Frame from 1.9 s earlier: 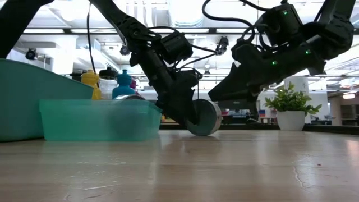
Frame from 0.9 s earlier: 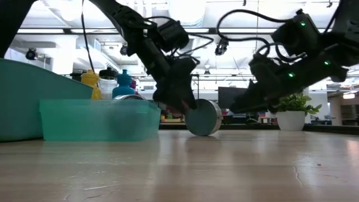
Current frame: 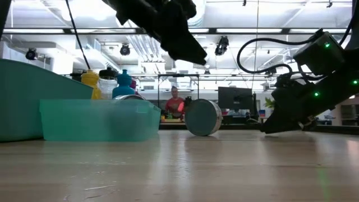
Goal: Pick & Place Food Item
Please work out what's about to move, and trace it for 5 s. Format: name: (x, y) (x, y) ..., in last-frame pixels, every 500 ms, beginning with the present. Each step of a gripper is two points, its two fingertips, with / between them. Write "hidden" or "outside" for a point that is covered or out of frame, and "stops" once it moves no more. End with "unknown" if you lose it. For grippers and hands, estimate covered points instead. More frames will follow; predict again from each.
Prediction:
green-labeled tuna can: (203, 117) (203, 117) (203, 117) (203, 117) (203, 117) (203, 117) (203, 117) (203, 117) (204, 117) (174, 130) (174, 130)
robot's left gripper: (205, 63)/(205, 56) (207, 53)/(206, 47) (206, 56)/(205, 50) (206, 56)/(206, 50) (210, 66)/(211, 62) (213, 70)/(214, 66) (212, 76)/(213, 73) (207, 83)/(204, 80) (210, 100)/(207, 99) (208, 109)/(205, 110) (214, 92)/(213, 90)
robot's right gripper: (260, 131)/(264, 132) (252, 125)/(257, 127) (235, 108)/(240, 112) (242, 111)/(248, 115) stops

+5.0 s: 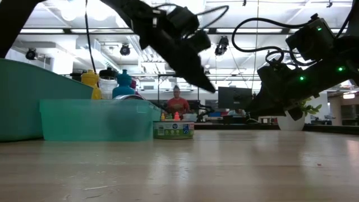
green-labeled tuna can: (174, 130) (174, 130) (174, 130) (174, 130) (174, 130) (174, 130) (174, 130) (179, 127) (184, 124) (194, 124) (198, 124)
robot's left gripper: (214, 92)/(213, 90) (210, 48)/(211, 36) (205, 44)/(206, 27) (202, 49)/(199, 37) (199, 52)/(200, 36) (200, 51)/(199, 37) (195, 57)/(193, 45) (189, 70)/(188, 59) (189, 70)/(189, 58) (188, 72)/(189, 59) (180, 93)/(180, 85)
robot's right gripper: (244, 111)/(249, 115) (245, 114)/(250, 116) (241, 109)/(246, 113) (214, 75)/(215, 82) (201, 71)/(202, 75) (204, 100)/(205, 101) (191, 116)/(192, 117) (185, 123)/(187, 124) (197, 125)/(199, 127) (210, 122)/(212, 124) (209, 122)/(211, 124)

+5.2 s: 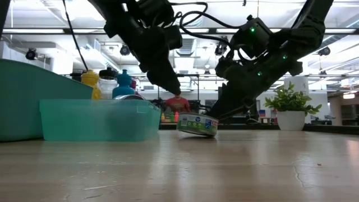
green-labeled tuna can: (197, 125) (198, 125) (198, 125) (199, 125) (202, 125) (207, 121) (202, 118) (199, 117) (201, 117) (204, 117) (205, 117)
robot's left gripper: (179, 94)/(178, 86) (180, 110)/(181, 104) (178, 111)/(178, 105) (180, 126)/(181, 124) (187, 122)/(189, 118) (195, 112)/(199, 106) (215, 94)/(220, 86) (216, 94)/(220, 85) (210, 92)/(213, 83) (199, 78)/(201, 66) (196, 74)/(199, 61)
robot's right gripper: (209, 122)/(211, 124) (210, 123)/(211, 124) (210, 123)/(212, 125) (210, 122)/(211, 124) (211, 123)/(212, 125) (211, 122)/(212, 124) (223, 112)/(224, 114) (229, 116)/(230, 119) (229, 113)/(230, 115) (248, 93)/(247, 97) (256, 77)/(254, 82)

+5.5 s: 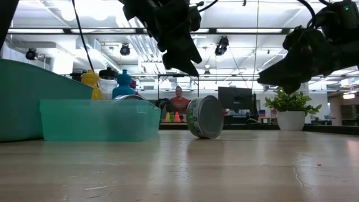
robot's left gripper: (196, 74)/(199, 61) (196, 74)/(199, 61) (197, 74)/(199, 61) (197, 74)/(199, 61) (197, 73)/(200, 60) (198, 74)/(203, 60) (194, 77)/(205, 64) (195, 75)/(209, 61) (195, 74)/(212, 61) (198, 89)/(217, 78) (197, 93)/(216, 83)

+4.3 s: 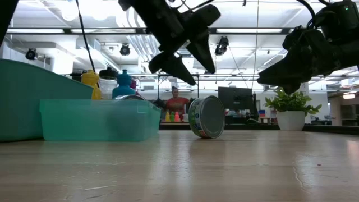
green-labeled tuna can: (207, 117) (207, 117) (207, 117) (207, 117) (207, 117) (207, 117) (207, 117) (202, 110) (182, 80) (162, 49) (129, 67)
robot's left gripper: (195, 83)/(213, 72) (198, 93)/(217, 83) (195, 95)/(216, 85) (197, 113)/(219, 106) (199, 126)/(222, 122) (201, 125)/(220, 121) (206, 124)/(214, 122) (206, 123)/(215, 121) (199, 87)/(207, 84) (164, 59)/(170, 56) (123, 69)/(129, 69)

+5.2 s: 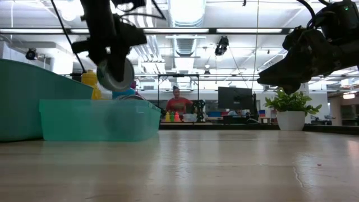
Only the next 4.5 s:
green-labeled tuna can: (116, 74) (109, 103) (109, 111) (109, 111) (108, 113) (107, 117) stops
robot's left gripper: (114, 80)/(121, 80) (109, 106)/(117, 106) (108, 116)/(116, 115) (107, 116)/(115, 115) (107, 116)/(116, 115) (108, 115)/(118, 114) (108, 112)/(125, 109) (112, 103)/(128, 99) (134, 68)/(148, 59) (169, 2)/outside

